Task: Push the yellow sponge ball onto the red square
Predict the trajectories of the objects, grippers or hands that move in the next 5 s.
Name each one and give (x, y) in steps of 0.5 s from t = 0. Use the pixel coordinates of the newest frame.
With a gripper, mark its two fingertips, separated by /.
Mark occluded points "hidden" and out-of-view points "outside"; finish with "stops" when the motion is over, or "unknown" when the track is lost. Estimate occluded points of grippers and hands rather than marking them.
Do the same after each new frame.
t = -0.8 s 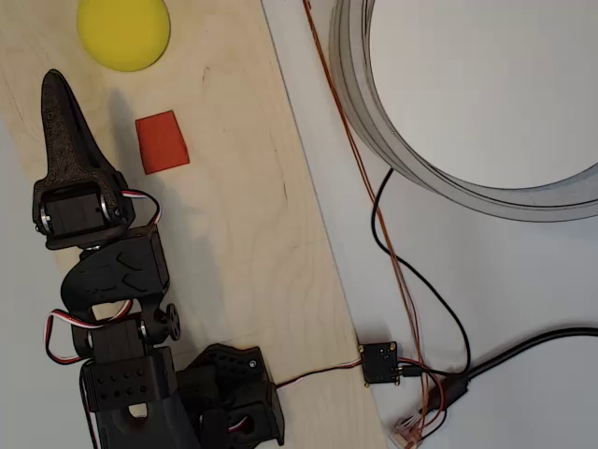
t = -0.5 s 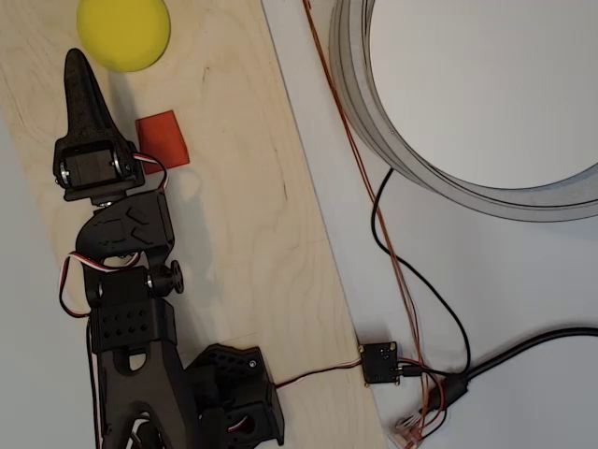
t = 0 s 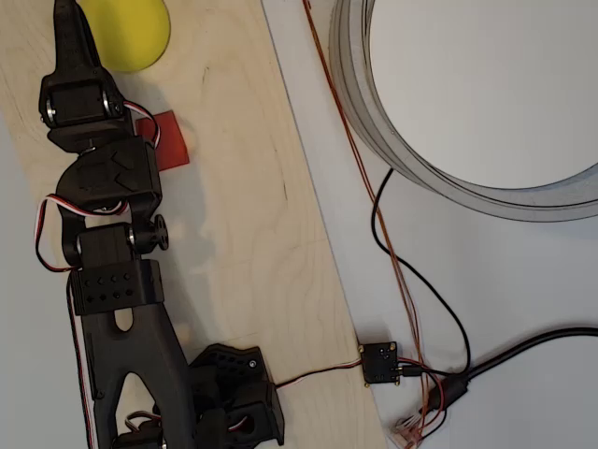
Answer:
yellow sponge ball: (123, 26) (123, 26) (123, 26) (123, 29) (124, 37) (130, 49) (138, 65) (136, 80) (147, 136) stops
black robot gripper: (63, 0)/(68, 0) (77, 0)/(81, 0) (93, 0)/(97, 0) (118, 0)/(120, 1) (133, 6)/(135, 10) (148, 29)/(149, 35) (168, 62)/(168, 67) (167, 90)/(168, 94) (173, 119)/(174, 123) (142, 89)/(144, 94) (112, 60)/(114, 65)

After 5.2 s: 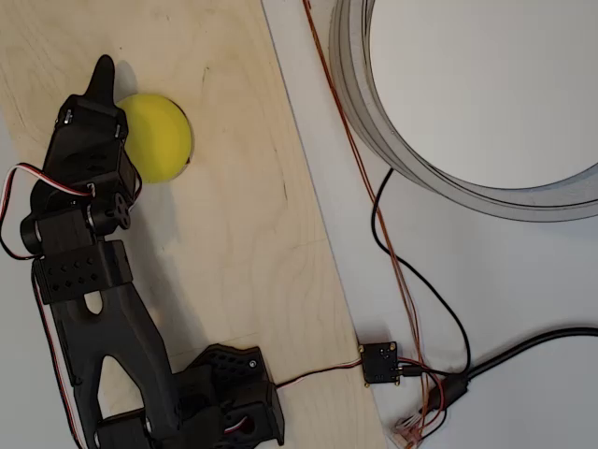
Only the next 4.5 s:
black robot gripper: (105, 56)/(107, 61) (126, 57)/(128, 61) (139, 51)/(142, 55) (141, 51)/(144, 55) (124, 42)/(127, 46) (87, 25)/(93, 27) (51, 7)/(59, 8) (30, 0)/(39, 0) (18, 2)/(31, 0) (0, 11)/(30, 0)

